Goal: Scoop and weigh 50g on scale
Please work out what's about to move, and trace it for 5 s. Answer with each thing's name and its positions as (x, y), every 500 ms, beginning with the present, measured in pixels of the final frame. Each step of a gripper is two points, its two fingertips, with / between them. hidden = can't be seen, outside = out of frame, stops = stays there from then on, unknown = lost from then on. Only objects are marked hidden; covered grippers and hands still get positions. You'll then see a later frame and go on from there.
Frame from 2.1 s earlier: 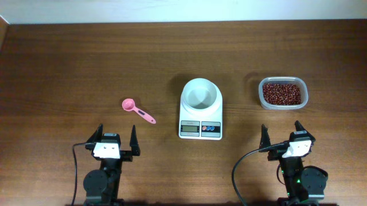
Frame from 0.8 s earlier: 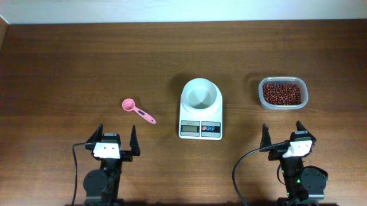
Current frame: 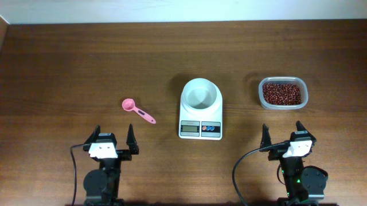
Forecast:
robot's left gripper: (100, 126)/(130, 125) (96, 129)/(126, 125) (91, 141)/(121, 133) (97, 127)/(125, 119) (97, 130)/(120, 112) (96, 120)/(120, 99) (101, 120)/(124, 100) (106, 118)/(129, 100) (108, 115)/(130, 97) (111, 115)/(133, 98) (116, 113)/(131, 101)

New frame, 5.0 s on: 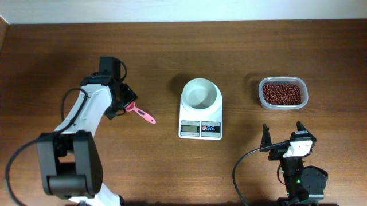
pink measuring scoop: (138, 110) (138, 110) (138, 110) (138, 110) (137, 112) (137, 116) (137, 117) (135, 120) stops
robot's left gripper: (115, 112)/(131, 100) (119, 111)/(130, 103) (122, 110)/(130, 103) (122, 110)/(129, 104) (124, 112)/(129, 108) (126, 110)/(126, 110) (123, 101)/(123, 101) (119, 114)/(119, 114) (121, 126)/(121, 126) stops
robot's right gripper: (265, 125)/(296, 122) (265, 125)/(296, 122) (265, 125)/(296, 122) (265, 125)/(296, 122) (265, 125)/(296, 122) (265, 125)/(296, 122) (265, 125)/(296, 122) (265, 125)/(296, 122) (258, 125)/(267, 127) (254, 122)/(271, 123) (228, 116)/(237, 115)

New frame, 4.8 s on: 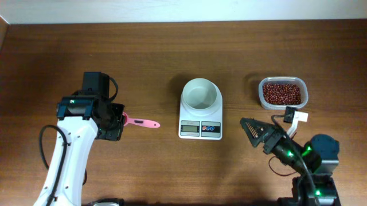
pink measuring scoop: (136, 121) (138, 123) (155, 124) (171, 127) (180, 130) (180, 132) stops
robot's left gripper: (122, 127)/(122, 127) (122, 128)/(122, 128) (138, 127)/(138, 127) (157, 126)/(157, 126) (164, 130)/(164, 130) (162, 133)/(162, 133) stops
robot's right gripper: (243, 120)/(252, 122) (194, 120)/(201, 118) (175, 128)/(183, 127) (175, 130)/(183, 129) (176, 130)/(182, 133) (177, 128)/(181, 131) (177, 131)/(179, 134) stops

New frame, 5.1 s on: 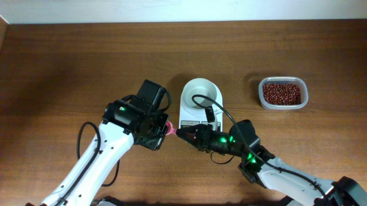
pink measuring scoop: (181, 133) (181, 134) (184, 134) (199, 135) (241, 133) (250, 122) (252, 121) (253, 121) (257, 125) (279, 113) (276, 108)
robot's left gripper: (164, 135)/(164, 135) (164, 135)/(164, 135) (158, 150)/(170, 121) (158, 150)/(169, 121) (156, 147)/(167, 118) (157, 146)/(168, 117) (155, 132)/(177, 113) (163, 118)/(171, 117) (169, 112)/(169, 112) (173, 113)/(173, 113) (196, 127)/(196, 127)
robot's right gripper: (178, 132)/(178, 133) (178, 133)/(178, 133) (183, 131)/(183, 131) (194, 132)/(194, 132) (241, 131)/(241, 131) (252, 122)/(252, 122) (253, 121)/(253, 121) (253, 121)/(254, 121) (256, 126)/(256, 126) (277, 114)/(277, 114) (274, 107)/(274, 107)

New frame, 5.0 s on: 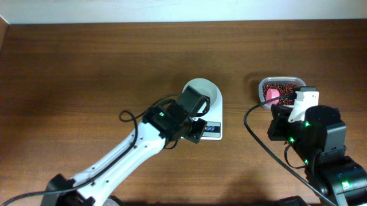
pink measuring scoop: (276, 108) (275, 102) (284, 104) (300, 99) (294, 92) (297, 94) (296, 92) (291, 93) (299, 89) (295, 82) (292, 74)
robot's left gripper: (196, 127)/(196, 127) (199, 127)/(200, 128) (205, 131)/(205, 131) (190, 126)/(214, 139) stops
robot's right gripper: (274, 107)/(274, 107) (273, 102)/(273, 102) (282, 105)/(282, 105) (299, 100)/(299, 100) (293, 89)/(293, 89) (294, 95)/(294, 95) (293, 92)/(293, 92) (287, 93)/(287, 93) (298, 88)/(298, 88) (296, 84)/(296, 84) (297, 72)/(297, 72)

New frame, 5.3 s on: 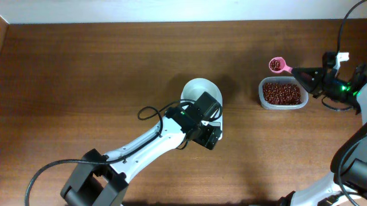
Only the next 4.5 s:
robot's left gripper: (190, 126)/(214, 139) (190, 126)/(214, 139) (190, 126)/(214, 139) (205, 128)/(205, 128) (205, 128)/(205, 128) (205, 127)/(205, 127) (206, 126)/(206, 126) (205, 127)/(205, 127) (204, 128)/(204, 128) (209, 123)/(209, 123)

